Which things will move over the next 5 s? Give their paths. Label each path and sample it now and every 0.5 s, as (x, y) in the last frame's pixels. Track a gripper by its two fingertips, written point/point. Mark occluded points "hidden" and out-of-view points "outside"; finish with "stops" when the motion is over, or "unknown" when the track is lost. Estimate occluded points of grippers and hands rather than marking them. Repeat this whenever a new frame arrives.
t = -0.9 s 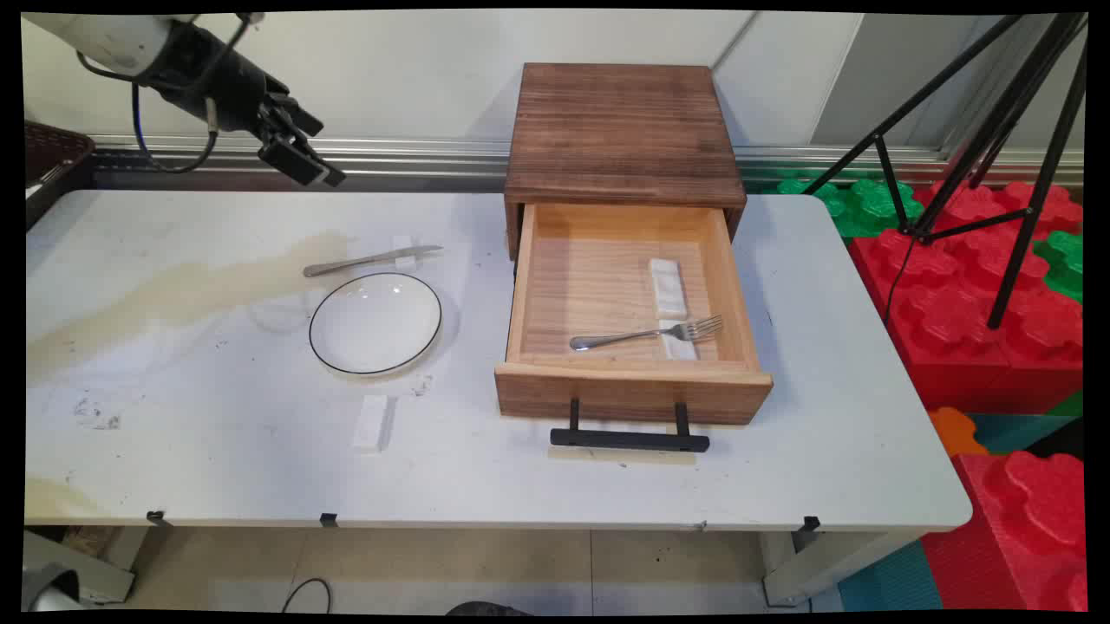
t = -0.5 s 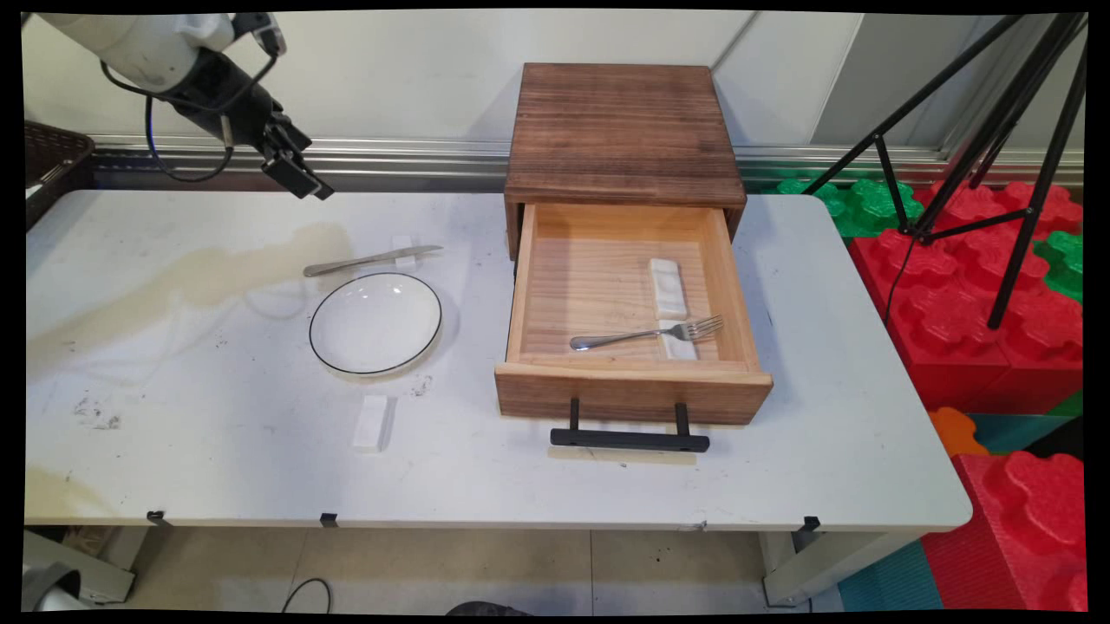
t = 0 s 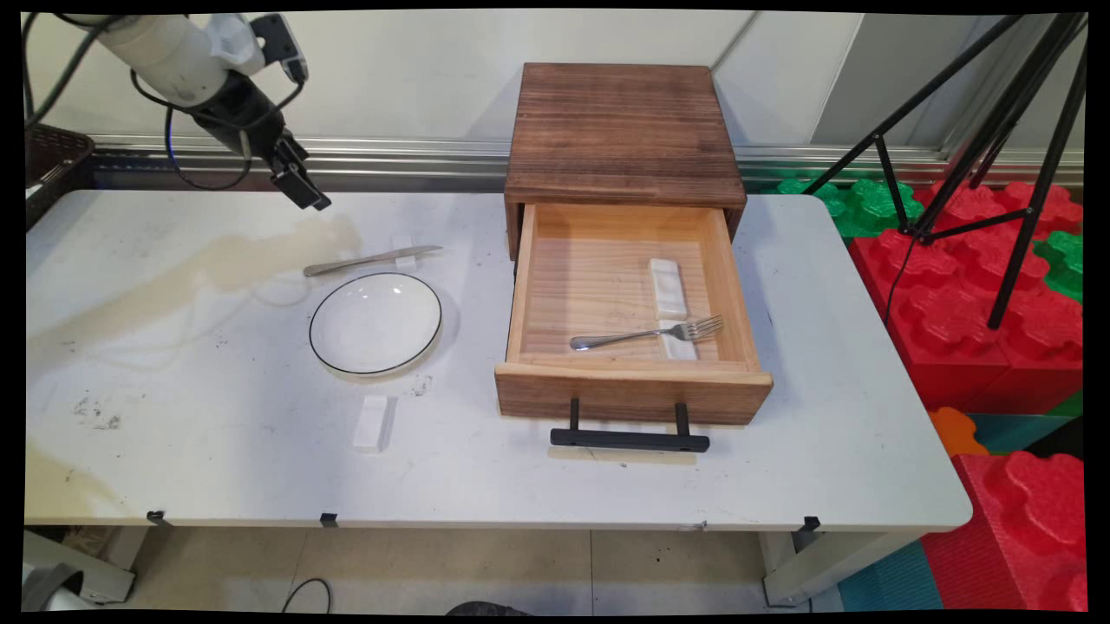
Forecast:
silver table knife: (371, 260) (371, 260) (371, 260) (371, 260) (371, 260) (371, 260) (369, 261) (365, 255) (361, 223) (382, 183) (443, 154)
robot gripper: (326, 206)/(305, 156) (341, 232)/(329, 182) (359, 252)/(354, 203) (372, 262)/(368, 214) (372, 270)/(369, 225) (368, 273)/(366, 239) (362, 270)/(360, 254) (358, 262)/(357, 252) (354, 231)/(351, 223) (374, 192)/(370, 184) (432, 166)/(428, 157)

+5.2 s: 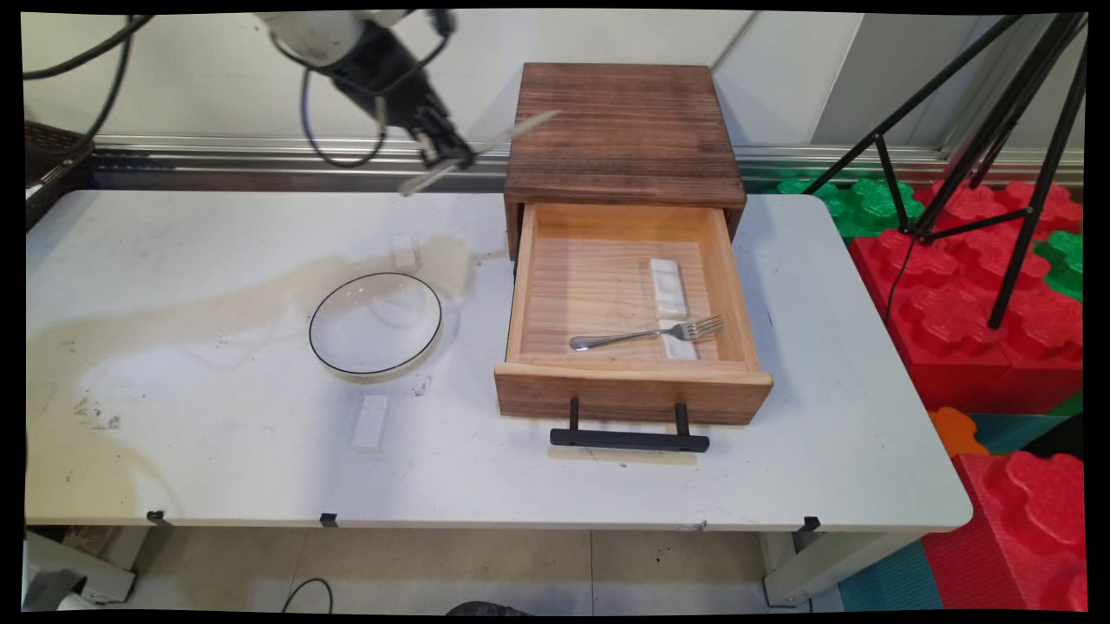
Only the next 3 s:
silver table knife: (480, 149) (582, 172) (630, 201) (650, 230) (639, 252) (630, 270) (626, 284)
robot gripper: (468, 163)/(465, 153) (565, 186)/(562, 176) (613, 214)/(609, 204) (634, 242)/(631, 232) (625, 264)/(622, 253) (617, 279)/(615, 266) (614, 289)/(614, 269)

